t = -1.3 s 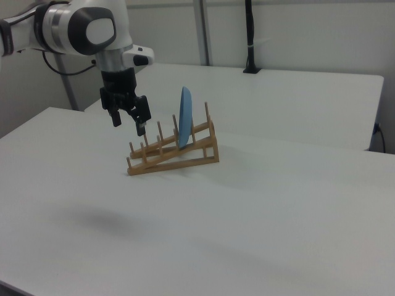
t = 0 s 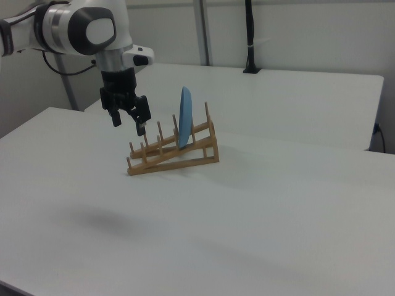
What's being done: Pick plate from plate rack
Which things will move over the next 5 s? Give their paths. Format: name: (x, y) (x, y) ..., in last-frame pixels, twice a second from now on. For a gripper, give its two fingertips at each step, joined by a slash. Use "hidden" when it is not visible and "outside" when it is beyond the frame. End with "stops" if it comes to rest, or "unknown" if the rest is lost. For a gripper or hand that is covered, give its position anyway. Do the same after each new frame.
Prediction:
blue plate: (185, 117) (185, 117) (185, 117) (185, 117) (185, 117) (185, 117) (185, 117) (185, 117) (185, 117) (184, 114) (183, 98)
gripper: (142, 135)/(120, 126) (141, 135)/(119, 127) (142, 135)/(120, 127) (151, 108)/(128, 104) (178, 94)/(155, 95) (184, 95)/(165, 99) (192, 94)/(178, 99) (192, 93)/(184, 96) (193, 97)/(187, 100) (191, 98)/(189, 98) (191, 82)/(190, 83)

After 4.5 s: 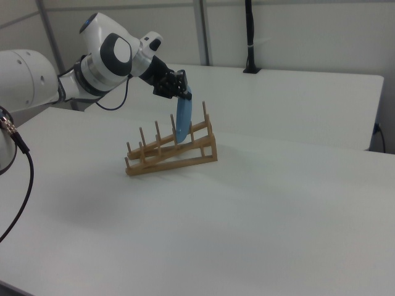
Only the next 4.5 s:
blue plate: (184, 113) (183, 97) (176, 100) (165, 117) (151, 153) (137, 193) (140, 203) (142, 214) stops
gripper: (191, 97)/(190, 98) (191, 81)/(190, 82) (191, 69)/(189, 69) (200, 96)/(199, 95) (166, 158)/(164, 157) (169, 201)/(167, 199) (174, 216)/(171, 214) (185, 218)/(168, 210) (175, 176)/(149, 170) (157, 153)/(132, 147)

